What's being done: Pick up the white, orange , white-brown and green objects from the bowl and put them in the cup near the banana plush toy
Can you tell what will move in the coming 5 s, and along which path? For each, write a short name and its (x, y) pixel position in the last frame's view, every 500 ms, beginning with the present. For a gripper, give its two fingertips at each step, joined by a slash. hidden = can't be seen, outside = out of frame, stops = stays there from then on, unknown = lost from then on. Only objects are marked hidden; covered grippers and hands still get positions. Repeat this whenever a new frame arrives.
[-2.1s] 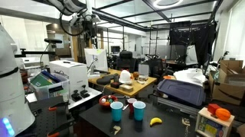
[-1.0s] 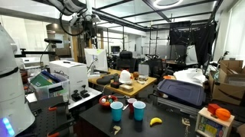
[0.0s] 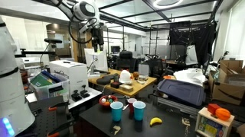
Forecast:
gripper: (101, 51)/(96, 52) (106, 64)/(101, 63) (108, 75)/(102, 74) (108, 83)/(102, 81) (106, 90)/(100, 88) (105, 96)/(99, 93) (107, 98)/(101, 95) (108, 100)/(102, 97) (107, 102)/(101, 98) (105, 103)/(102, 101) (105, 102)/(103, 100)

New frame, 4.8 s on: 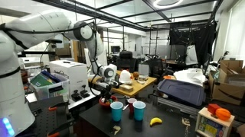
small white object: (105, 100) (106, 97) (106, 90) (114, 88) (123, 88) (130, 89) (132, 91) (134, 94) (137, 95) hidden hidden
gripper: (105, 103)/(103, 101) (106, 98)/(103, 96) (109, 92)/(106, 91) (116, 91)/(113, 90) (125, 90)/(123, 88) (130, 90)/(129, 89) (132, 93)/(132, 92) (134, 95)/(134, 94) (137, 98)/(137, 96) (140, 99)/(140, 97) (140, 101)/(140, 99)

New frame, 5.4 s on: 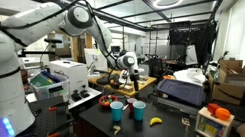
gripper: (138, 95)/(138, 93) (127, 83)/(125, 81) (118, 84)/(115, 81) (115, 90)/(112, 87) (111, 93)/(109, 90) (110, 98)/(108, 94) (111, 99)/(108, 95) (108, 98)/(107, 96) (105, 96)/(105, 96) (107, 93)/(106, 93) (105, 96)/(103, 94)

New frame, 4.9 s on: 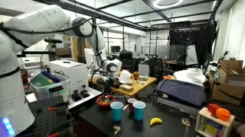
small orange object: (103, 99) (103, 99) (103, 99) (103, 99) (103, 99) (104, 99) (105, 95) (108, 92) (117, 92) (124, 92) (130, 93)
gripper: (106, 96)/(104, 94) (105, 97)/(101, 93) (106, 98)/(101, 93) (106, 99)/(101, 95) (105, 99)/(102, 97) (105, 99)/(103, 97) (108, 94)/(105, 93) (110, 91)/(108, 89) (117, 92)/(116, 90) (123, 91)/(123, 90) (129, 92)/(129, 91)

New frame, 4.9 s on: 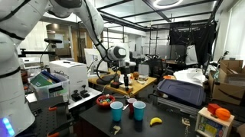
small orange object: (128, 92) (133, 94) (136, 95) (137, 97) hidden hidden hidden hidden hidden hidden hidden
gripper: (127, 91)/(127, 90) (132, 94)/(132, 93) (135, 94)/(135, 94) (136, 96)/(136, 96) (136, 96)/(135, 95) (132, 87)/(131, 86) (123, 84)/(120, 83) (119, 84)/(114, 83) (119, 83)/(114, 82) (116, 85)/(111, 83) (112, 89)/(107, 86)

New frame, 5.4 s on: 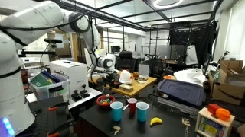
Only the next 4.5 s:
small green object: (108, 100) (108, 100) (108, 100) (108, 100) (108, 100) (108, 100) (107, 100) (106, 99) (105, 95) (107, 89)
gripper: (111, 90)/(106, 87) (110, 92)/(105, 89) (109, 94)/(105, 91) (109, 95)/(104, 91) (109, 96)/(104, 92) (109, 96)/(104, 93) (108, 96)/(106, 95) (109, 96)/(106, 95) (110, 94)/(107, 92) (110, 87)/(108, 86)

